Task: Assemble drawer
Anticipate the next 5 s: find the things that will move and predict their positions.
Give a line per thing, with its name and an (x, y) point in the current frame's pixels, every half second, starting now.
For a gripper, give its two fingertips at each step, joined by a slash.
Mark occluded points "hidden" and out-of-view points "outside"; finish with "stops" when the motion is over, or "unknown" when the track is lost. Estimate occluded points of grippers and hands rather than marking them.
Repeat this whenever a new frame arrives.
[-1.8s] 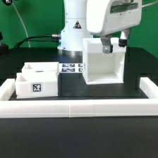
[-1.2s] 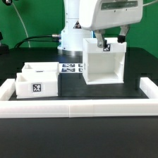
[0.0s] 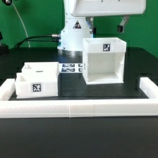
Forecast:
white drawer housing: (104, 61) (104, 61) (104, 61) (104, 61) (104, 61) (104, 61) (104, 60) (103, 64) (106, 71) (108, 77) (108, 76)
gripper: (95, 34)/(118, 32) (105, 34)/(127, 33) (105, 35)/(128, 34) (107, 42)/(128, 40) (110, 46)/(129, 45) (117, 46)/(122, 45) (119, 45)/(120, 45) (118, 48)/(119, 47) (122, 54)/(123, 54) (128, 58)/(130, 58) (128, 58)/(130, 57)

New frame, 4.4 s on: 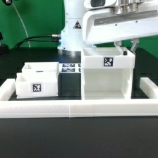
white drawer housing: (108, 77) (108, 76) (108, 76) (108, 75) (116, 74) (126, 74) (133, 74) (136, 78) stops
gripper: (126, 58)/(128, 58) (128, 58)/(130, 58) (128, 59)/(130, 59) (131, 60)/(133, 60) (135, 60)/(136, 61) (141, 60)/(142, 60) (143, 62)/(143, 62) (149, 66)/(149, 67) (148, 66)/(152, 68) (146, 64)/(156, 69) (140, 54)/(153, 57)

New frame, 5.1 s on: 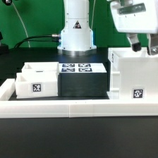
gripper: (137, 50)/(151, 52) (128, 48)/(150, 47) (110, 44)/(138, 39) (96, 46)/(124, 40) (63, 48)/(90, 44) (61, 52)/(87, 49) (50, 63)/(75, 61) (50, 64)/(75, 62) (43, 72)/(67, 70) (41, 82)/(64, 80) (42, 85)/(65, 83)

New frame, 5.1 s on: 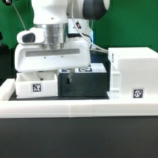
white drawer with knob: (37, 85) (37, 85) (39, 84) (42, 83) (44, 82) (52, 83) (60, 83) (68, 84) (74, 87) (80, 89) (85, 90)
gripper: (43, 85)/(65, 83) (52, 84)/(56, 84) (54, 84)/(55, 84) (56, 77)/(58, 76) (57, 78)/(58, 78) (62, 79)/(63, 78) (62, 80)/(62, 80) (61, 80)/(61, 80) (66, 82)/(67, 82) (72, 85)/(72, 84) (75, 86)/(75, 85)

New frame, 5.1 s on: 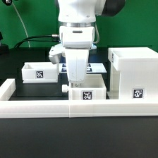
white drawer with knob: (86, 90) (88, 90) (91, 90) (94, 90) (96, 91) (97, 91) (100, 92) (100, 92) (99, 92) (99, 92) (98, 92)
gripper: (76, 86)/(76, 85) (79, 86)/(79, 85) (83, 86)/(83, 86) (84, 87)/(84, 86) (85, 87)/(85, 87) (86, 87)/(86, 87) (89, 88)/(89, 87) (90, 87)/(90, 87) (89, 87)/(89, 87) (87, 88)/(87, 87) (87, 89)/(87, 88)

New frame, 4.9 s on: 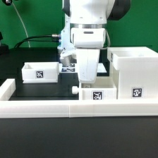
white drawer with knob: (97, 92) (99, 92) (99, 92) (98, 91) (99, 92) (100, 91) (100, 91) (105, 91) stops
gripper: (86, 89)/(86, 88) (90, 89)/(90, 88) (89, 88)/(89, 88) (88, 88)/(88, 87) (89, 88)/(89, 87) (88, 87)/(88, 87) (90, 88)/(90, 87) (94, 88)/(94, 87) (94, 87)/(94, 82) (91, 75)/(91, 67) (81, 72)/(81, 65)

